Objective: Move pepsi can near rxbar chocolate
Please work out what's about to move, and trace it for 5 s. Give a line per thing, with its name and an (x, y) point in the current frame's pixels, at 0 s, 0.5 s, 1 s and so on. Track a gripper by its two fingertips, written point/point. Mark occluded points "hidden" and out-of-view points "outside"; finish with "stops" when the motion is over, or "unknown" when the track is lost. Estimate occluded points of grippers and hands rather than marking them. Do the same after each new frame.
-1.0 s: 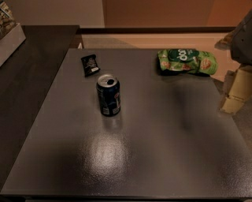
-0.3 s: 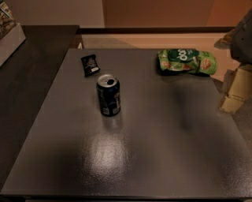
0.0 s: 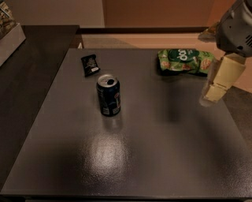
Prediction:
blue pepsi can: (109, 95) (109, 95) (109, 95) (109, 95) (109, 95) (109, 95) (109, 95) (109, 95) (109, 95) (114, 84) (116, 71)
robot gripper: (204, 103)/(200, 38) (176, 96)/(172, 33) (153, 101)/(147, 38) (136, 108)/(129, 47) (128, 112)/(121, 53) (120, 115)/(113, 59) (116, 112)/(110, 64) (114, 106)/(110, 68) (111, 99)/(110, 73) (115, 87)/(114, 62) (115, 73)/(117, 50)

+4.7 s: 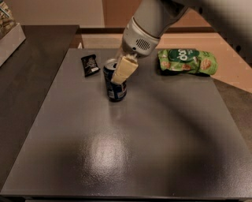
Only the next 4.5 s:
blue pepsi can: (115, 80) (116, 66) (115, 55) (112, 51) (108, 50) (105, 52) (104, 54) (105, 56) (105, 58) (105, 59)
robot gripper: (115, 82)/(116, 58) (115, 68)/(118, 47) (113, 56)/(117, 37) (108, 52)/(112, 34) (104, 51)/(108, 33) (100, 52)/(105, 35) (99, 54)/(104, 37) (100, 55)/(105, 38) (100, 57)/(104, 39) (95, 60)/(106, 38)

